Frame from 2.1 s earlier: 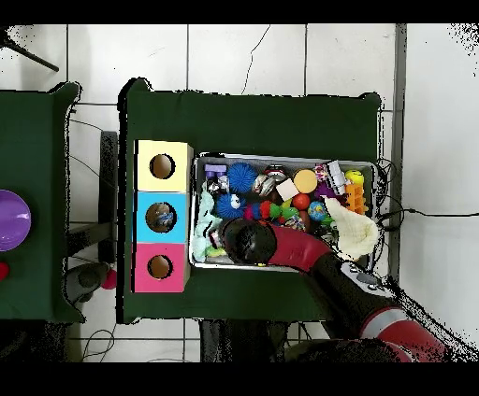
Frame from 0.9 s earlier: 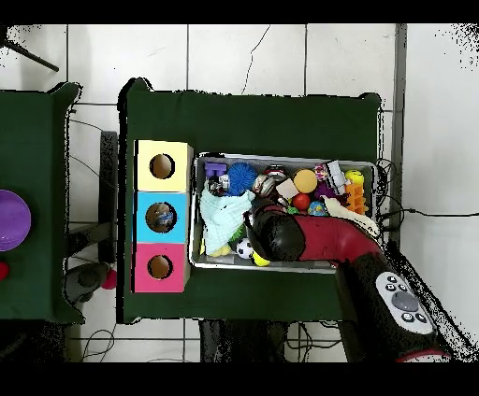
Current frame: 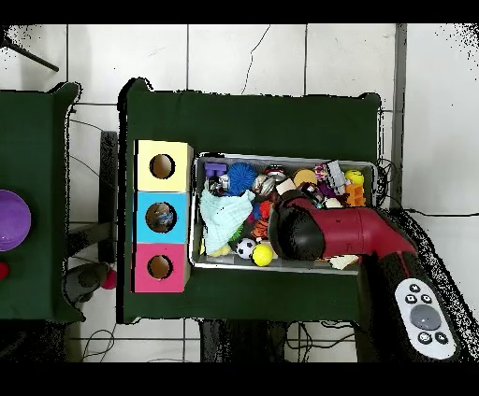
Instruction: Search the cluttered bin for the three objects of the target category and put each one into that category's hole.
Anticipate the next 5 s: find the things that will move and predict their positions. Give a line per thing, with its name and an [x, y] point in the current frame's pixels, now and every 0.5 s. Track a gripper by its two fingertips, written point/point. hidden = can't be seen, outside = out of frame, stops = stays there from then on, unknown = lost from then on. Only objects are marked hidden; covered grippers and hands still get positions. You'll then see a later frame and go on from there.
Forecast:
cream cloth: [351, 232] [351, 232] [351, 232] [351, 233] [350, 234] [349, 234] [347, 235] [339, 237] [334, 236] [330, 233] [328, 231]
orange building block: [355, 200] [355, 200] [355, 200] [355, 200] [355, 200] [355, 200] [351, 201] [338, 203] [329, 200] [325, 194] [324, 187]
crushed silver can: [335, 177] [335, 177] [335, 177] [335, 177] [335, 177] [335, 177] [334, 178] [321, 181] [298, 181] [305, 185] [305, 185]
gripper: [300, 193]/[312, 183] [318, 188]/[328, 178] [329, 187]/[338, 176] [338, 184]/[347, 173] [362, 189]/[373, 179] [372, 192]/[385, 184] [354, 206]/[369, 202] [338, 212]/[352, 209] [332, 204]/[346, 200] [324, 196]/[337, 192] [323, 189]/[334, 187]

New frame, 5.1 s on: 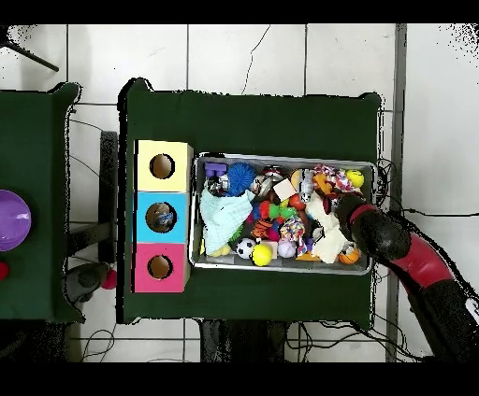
mint green cloth: [224, 217] [223, 217] [222, 218] [219, 219] [214, 222] stops
cream cloth: [327, 231] [318, 229] [302, 228] [284, 227] [269, 227] [268, 227] [269, 228] [270, 227] [272, 227] [274, 226] [277, 226]
orange building block: [323, 185] [302, 183] [275, 184] [252, 190] [233, 197] [231, 200] [236, 204] [241, 207] [243, 210] stops
crushed silver can: [305, 185] [287, 186] [264, 192] [255, 197] hidden hidden hidden hidden hidden hidden hidden
gripper: [323, 189]/[333, 187] [306, 187]/[314, 187] [275, 191]/[284, 190] [254, 194]/[263, 193] [234, 202]/[244, 201] [236, 206]/[247, 204] [240, 211]/[253, 208] [250, 211]/[264, 207] [260, 213]/[275, 209] [284, 204]/[298, 199] [314, 191]/[328, 185]

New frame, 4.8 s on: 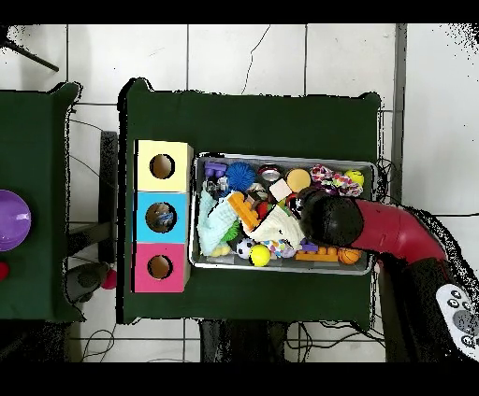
colourful dotted cloth: [335, 180] [335, 180] [335, 180] [335, 180] [335, 180] [336, 178] [336, 177] [335, 176] [335, 176] [325, 176] [312, 179]
gripper: [303, 197]/[317, 191] [326, 189]/[340, 182] [344, 187]/[358, 180] [347, 185]/[361, 177] [341, 189]/[354, 182] [344, 188]/[357, 181] [347, 181]/[360, 176] [351, 177]/[357, 176] [351, 175]/[351, 175] [329, 181]/[329, 181] [312, 187]/[312, 187]

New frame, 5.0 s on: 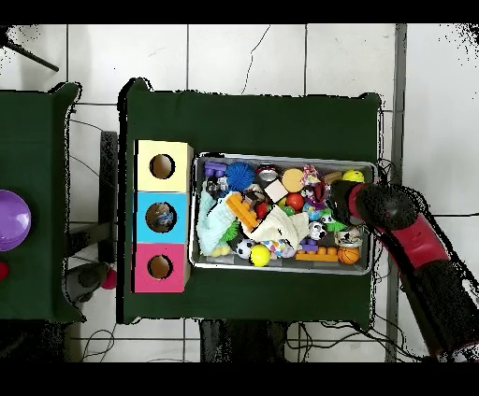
colourful dotted cloth: [312, 179] [305, 183] [302, 185] [304, 185] [307, 186] stops
gripper: [312, 187]/[312, 187] [287, 195]/[293, 195] [279, 198]/[291, 197] [295, 195]/[309, 193] [311, 205]/[326, 200] [341, 190]/[356, 185] [351, 193]/[366, 189] [347, 202]/[362, 197] [345, 203]/[359, 198] [346, 205]/[360, 201] [351, 205]/[365, 202]

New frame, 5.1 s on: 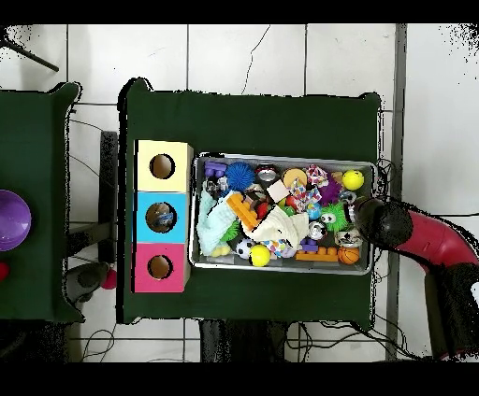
gripper: [352, 205]/[365, 202] [352, 205]/[366, 201] [352, 205]/[366, 201] [352, 203]/[366, 200] [353, 200]/[366, 196] [352, 196]/[366, 192] [347, 193]/[361, 190] [341, 190]/[355, 186] [340, 190]/[354, 187] [342, 192]/[356, 188] [344, 192]/[358, 189]

